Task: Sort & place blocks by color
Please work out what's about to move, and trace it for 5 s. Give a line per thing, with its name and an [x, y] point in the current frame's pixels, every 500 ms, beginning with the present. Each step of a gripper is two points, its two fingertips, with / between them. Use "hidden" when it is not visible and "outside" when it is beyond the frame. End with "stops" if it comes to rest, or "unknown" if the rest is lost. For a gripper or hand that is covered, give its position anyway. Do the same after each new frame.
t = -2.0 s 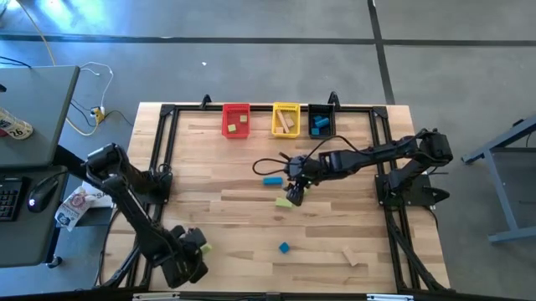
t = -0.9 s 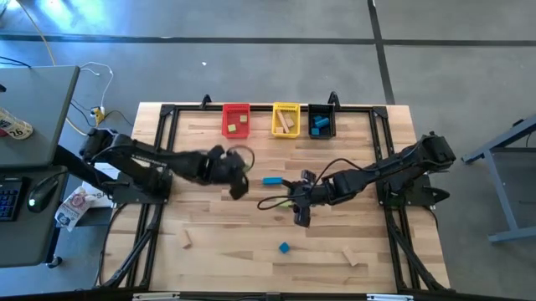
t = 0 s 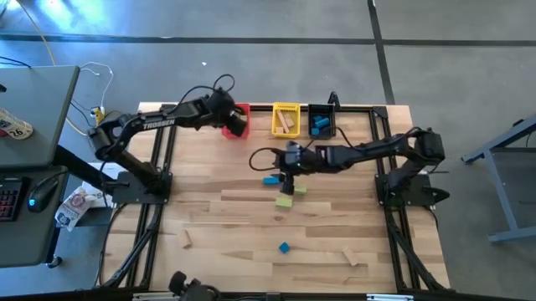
long blue block: [272, 181] [272, 181] [272, 181] [272, 181] [271, 181] [282, 159] [297, 136] [308, 121] hidden hidden hidden
robot's left gripper: [232, 119]/[236, 122] [231, 123]/[236, 125] [231, 124]/[238, 127] [234, 120]/[241, 125] [226, 136]/[231, 143] [220, 155]/[224, 163] [221, 163]/[225, 173] [221, 176]/[224, 186] [217, 192]/[220, 203] [210, 210]/[212, 221] [195, 224]/[196, 236]
robot's right gripper: [271, 175]/[273, 165] [273, 183]/[273, 174] [275, 187]/[275, 177] [275, 187]/[275, 177] [275, 185]/[276, 181] [280, 173]/[281, 169] [304, 138]/[307, 135] [317, 127]/[320, 125] [319, 129]/[324, 126] [316, 131]/[323, 128] [309, 133]/[315, 129]

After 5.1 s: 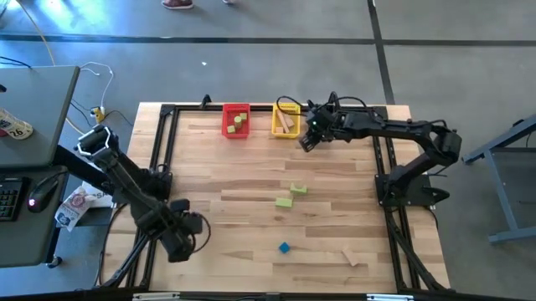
robot's left gripper: [191, 228]/[191, 240] [183, 235]/[176, 246] [185, 234]/[177, 243] [187, 231]/[179, 240] [183, 231]/[180, 236] [208, 211]/[208, 216] [234, 192]/[235, 198] [257, 186]/[258, 192] [268, 181]/[270, 187] [273, 178]/[276, 185] [272, 167]/[276, 176]
robot's right gripper: [308, 135]/[314, 131] [304, 139]/[310, 134] [304, 139]/[310, 134] [304, 140]/[310, 135] [300, 148]/[305, 143] [294, 170]/[297, 163] [281, 182]/[282, 174] [277, 188]/[276, 179] [271, 191]/[269, 176] [271, 190]/[269, 178] [270, 177]/[270, 171]

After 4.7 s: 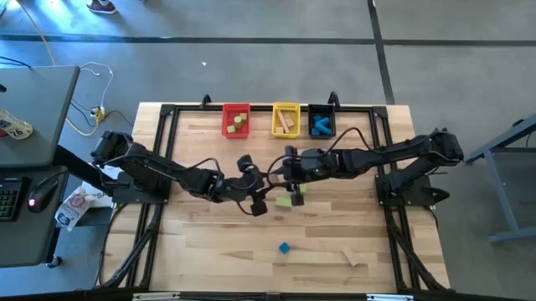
plain wooden block: [273, 178] [276, 159] [285, 127] [293, 106] hidden hidden [291, 122] stops
robot's left gripper: [273, 175]/[276, 183] [270, 160]/[275, 170] [262, 151]/[268, 163] [259, 152]/[265, 164] [258, 153]/[264, 165] [259, 155]/[265, 167] [259, 155]/[264, 167] [251, 159]/[257, 171] [252, 166]/[257, 178] stops
robot's right gripper: [271, 185]/[270, 178] [271, 168]/[272, 162] [282, 127]/[285, 122] [289, 107]/[293, 104] [286, 118]/[289, 115] [286, 119]/[292, 116] [285, 115]/[292, 111] [287, 150]/[292, 144] [292, 185]/[295, 175] [295, 191]/[297, 181] [297, 195]/[298, 185]

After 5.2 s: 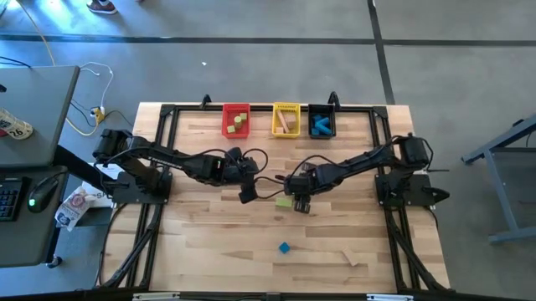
robot's left gripper: [252, 167]/[257, 179] [254, 167]/[256, 179] [261, 172]/[261, 186] [266, 179]/[266, 193] [269, 184]/[269, 198] [270, 188]/[269, 200] [270, 192]/[269, 198] [268, 191]/[267, 198] [260, 162]/[261, 168] [247, 128]/[250, 133] [232, 107]/[236, 111]
robot's right gripper: [297, 194]/[299, 186] [298, 191]/[298, 189] [288, 193]/[289, 191] [278, 194]/[278, 192] [272, 196]/[272, 195] [268, 197]/[268, 195] [269, 199]/[269, 196] [271, 203]/[270, 195] [283, 210]/[285, 201] [298, 217]/[301, 209] [316, 219]/[320, 211]

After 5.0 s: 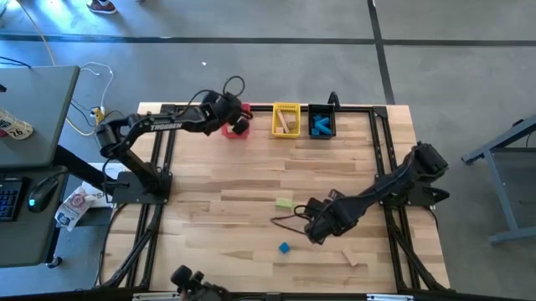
robot's left gripper: [232, 107]/[236, 111] [231, 111]/[235, 115] [229, 112]/[235, 117] [226, 112]/[234, 119] [230, 113]/[238, 122] [235, 121]/[242, 131] [235, 122]/[242, 132] [236, 124]/[243, 134] [243, 138]/[248, 149] [247, 152]/[250, 164] [248, 160]/[250, 173]
robot's right gripper: [316, 219]/[320, 211] [321, 226]/[327, 218] [329, 231]/[336, 225] [344, 236]/[351, 231] [345, 253]/[353, 247] [346, 260]/[354, 255] [348, 261]/[355, 257] [343, 250]/[344, 249] [316, 213]/[317, 212] [293, 178]/[293, 177] [278, 139]/[279, 138]

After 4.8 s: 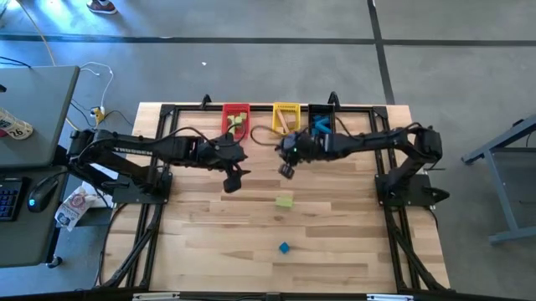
robot's left gripper: [248, 158]/[250, 171] [247, 161]/[250, 174] [247, 161]/[249, 174] [246, 162]/[248, 174] [246, 164]/[248, 177] [244, 165]/[246, 178] [237, 159]/[240, 171] stops
robot's right gripper: [281, 156]/[282, 155] [282, 116]/[283, 115] [287, 110]/[288, 108] [289, 113]/[290, 112] [290, 116]/[293, 112] [285, 125]/[289, 120] [284, 162]/[287, 156] [282, 195]/[284, 188] [283, 203]/[285, 192] [285, 208]/[287, 196] [286, 206]/[288, 200]

